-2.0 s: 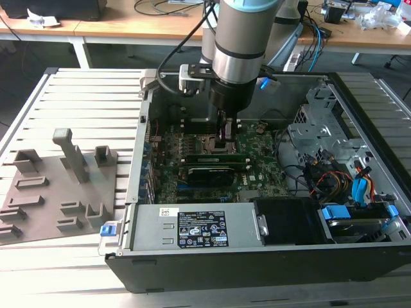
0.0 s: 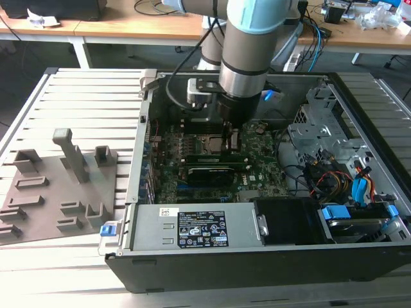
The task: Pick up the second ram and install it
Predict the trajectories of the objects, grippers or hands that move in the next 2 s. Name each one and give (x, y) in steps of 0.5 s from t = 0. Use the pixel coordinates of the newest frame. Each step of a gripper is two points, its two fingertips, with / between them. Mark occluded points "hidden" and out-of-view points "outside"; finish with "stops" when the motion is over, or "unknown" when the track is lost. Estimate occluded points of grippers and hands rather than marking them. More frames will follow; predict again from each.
gripper: (224, 158)/(224, 158) (204, 158)/(204, 158) (201, 159)/(201, 159) (206, 158)/(206, 158) (219, 152)/(219, 153)

